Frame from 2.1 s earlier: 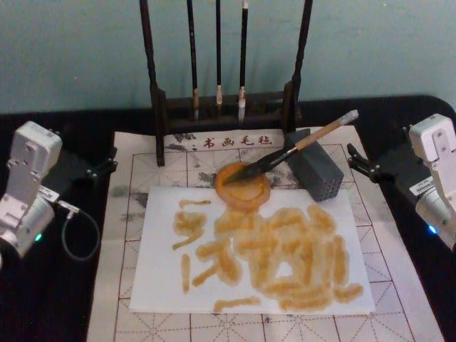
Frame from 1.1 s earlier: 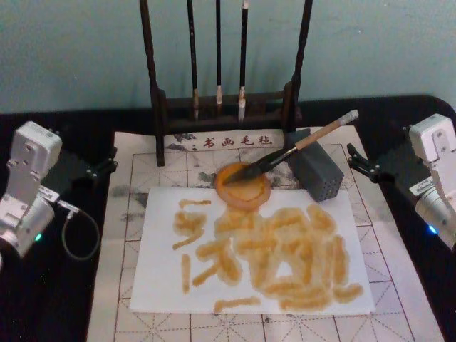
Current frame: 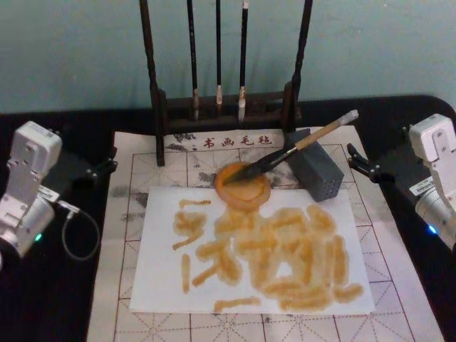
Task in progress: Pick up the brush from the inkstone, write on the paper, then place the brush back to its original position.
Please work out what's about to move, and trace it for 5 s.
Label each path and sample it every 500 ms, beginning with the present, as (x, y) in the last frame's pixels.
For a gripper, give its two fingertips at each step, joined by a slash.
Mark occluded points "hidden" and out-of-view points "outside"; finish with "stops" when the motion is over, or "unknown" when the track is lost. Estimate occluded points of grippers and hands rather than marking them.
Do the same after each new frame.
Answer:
robot's right gripper: (351, 145)/(392, 122) (351, 145)/(392, 122) (351, 145)/(392, 123) (340, 146)/(377, 138) (336, 130)/(363, 139) (329, 120)/(351, 138) (318, 115)/(339, 135) (314, 110)/(335, 131) (311, 108)/(330, 131) stops

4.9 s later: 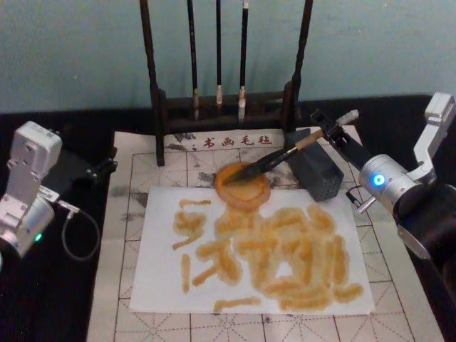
large calligraphy brush with wooden handle: (286, 152) (286, 151) (286, 150) (286, 144) (287, 139) (289, 133) (294, 125) (302, 116) (301, 120) (288, 142) (275, 165)
robot's right gripper: (311, 109)/(328, 131) (315, 114)/(324, 126) (319, 119)/(322, 123) (319, 118)/(322, 123) (319, 103)/(323, 107) (313, 97)/(318, 100) (317, 90)/(323, 93) (327, 81)/(333, 83) (326, 74)/(332, 76) (304, 92)/(310, 90) (286, 125)/(290, 120)

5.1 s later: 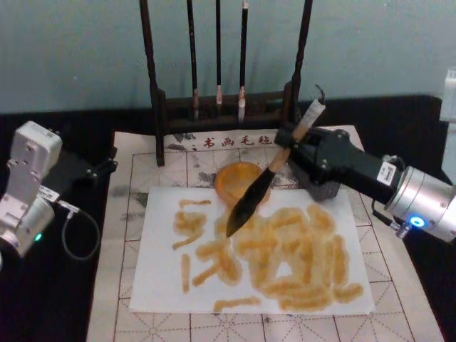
large calligraphy brush with wooden handle: (273, 170) (258, 195) (245, 215) (238, 219) (234, 224) (233, 227) (246, 225) (260, 223) (273, 208) (284, 172) (296, 136)
robot's right gripper: (281, 131)/(286, 125) (254, 161)/(258, 154) (245, 182)/(249, 174) (237, 184)/(241, 176) (231, 191)/(235, 183) (231, 194)/(235, 185) (243, 195)/(247, 187) (259, 192)/(264, 184) (274, 186)/(278, 178) (288, 152)/(293, 144) (314, 94)/(319, 92)

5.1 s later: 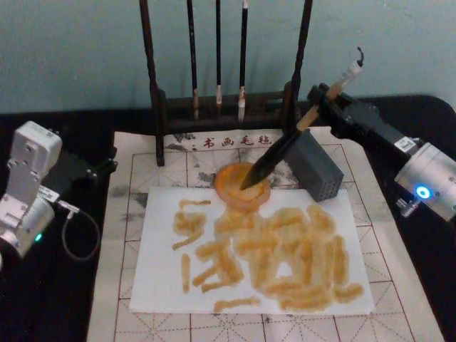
large calligraphy brush with wooden handle: (299, 129) (294, 131) (289, 133) (284, 135) (285, 136) (284, 139) (284, 142) (284, 143) (285, 145) (286, 147) (286, 150)
robot's right gripper: (316, 89)/(321, 87) (309, 84)/(314, 85) (305, 90)/(310, 93) (308, 98)/(313, 101) (310, 100)/(315, 103) (309, 105)/(314, 109) (310, 107)/(315, 111) (308, 105)/(316, 112) (302, 100)/(321, 115) (300, 99)/(323, 117) (306, 103)/(329, 122)

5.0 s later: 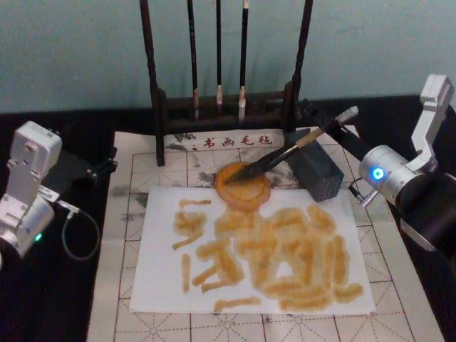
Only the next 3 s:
robot's right gripper: (306, 103)/(329, 122) (316, 111)/(338, 130) (320, 129)/(347, 141) (300, 164)/(340, 153) stops

